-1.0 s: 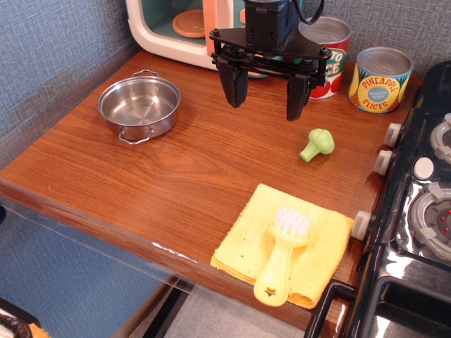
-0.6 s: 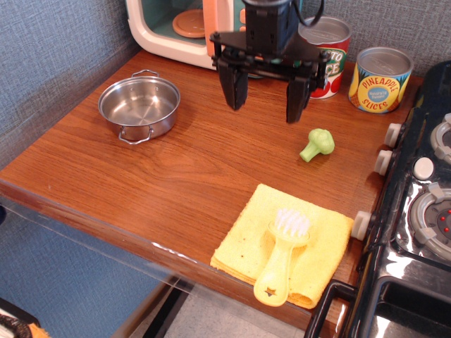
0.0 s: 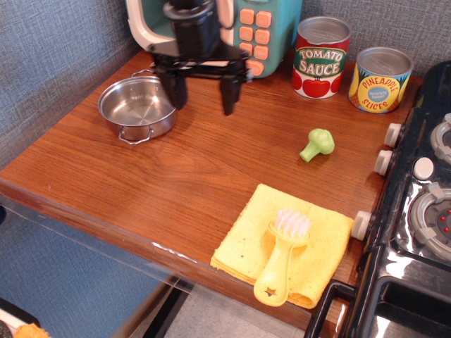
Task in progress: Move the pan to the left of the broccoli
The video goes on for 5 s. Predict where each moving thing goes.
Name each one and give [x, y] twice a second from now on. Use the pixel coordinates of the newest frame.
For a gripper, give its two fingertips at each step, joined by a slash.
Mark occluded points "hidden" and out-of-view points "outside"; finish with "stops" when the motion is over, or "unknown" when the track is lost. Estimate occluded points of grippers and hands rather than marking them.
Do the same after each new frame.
small steel pan: [140, 108] [135, 108] [118, 115] [101, 123] [101, 126] [103, 126] [103, 126] [105, 127] [106, 126] [174, 79] [251, 104]
black robot gripper: [179, 108]/[228, 115] [164, 118]/[206, 121] [163, 114]/[205, 118] [162, 111]/[204, 114] [146, 96]/[189, 99] [127, 108]/[170, 111] [118, 135]/[155, 140] [124, 144]/[150, 150] [135, 137]/[144, 142] [207, 90]/[215, 95] [278, 120]/[285, 125]

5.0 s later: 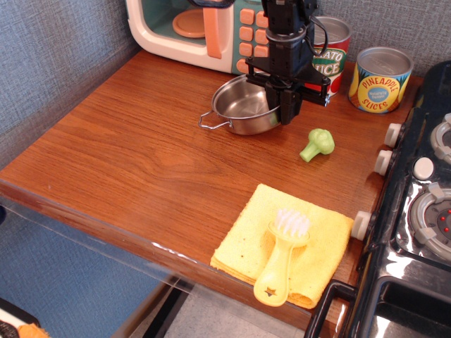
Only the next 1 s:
small steel pan: [251, 104] [246, 110] [242, 115]
black robot gripper: [278, 120]/[285, 125] [262, 114]/[288, 123] [247, 107]/[290, 121]

